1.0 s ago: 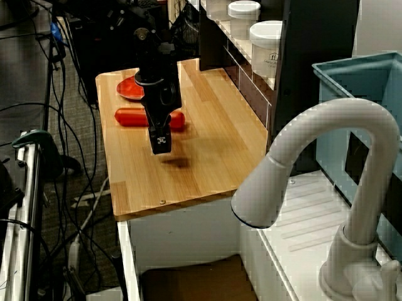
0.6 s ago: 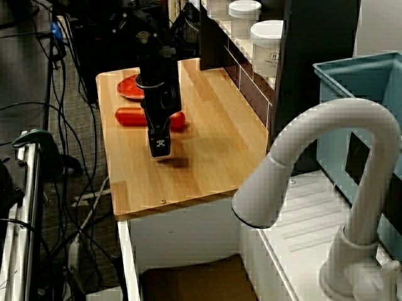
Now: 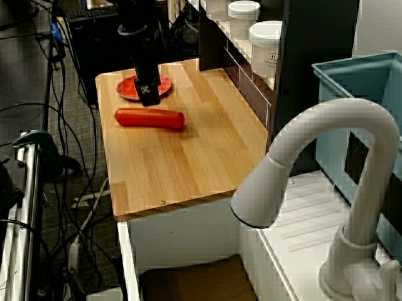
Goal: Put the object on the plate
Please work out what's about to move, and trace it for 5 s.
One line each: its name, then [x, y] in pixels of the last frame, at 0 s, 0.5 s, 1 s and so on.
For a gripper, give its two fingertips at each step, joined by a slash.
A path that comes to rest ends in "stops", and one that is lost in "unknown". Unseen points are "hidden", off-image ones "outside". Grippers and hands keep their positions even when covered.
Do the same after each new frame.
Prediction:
red toy sausage: [150, 119] [150, 119] [150, 119] [149, 119] [149, 120] [144, 92] [143, 65] [139, 66] [137, 75] [138, 81] [139, 82]
black robot gripper: [151, 105]/[155, 90] [144, 103]/[153, 85] [138, 111]/[148, 93] [148, 127]/[157, 109] [148, 132]/[155, 119] [142, 103]/[147, 90] [145, 77]/[146, 65] [141, 76]/[142, 65] [139, 86]/[139, 74] [141, 90]/[140, 75] [143, 85]/[142, 68]

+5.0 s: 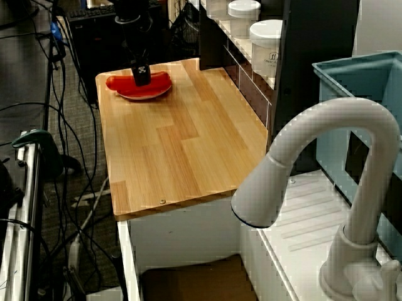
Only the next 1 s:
black robot gripper: [143, 85]/[142, 68] [144, 76]/[143, 59] [145, 77]/[144, 61]

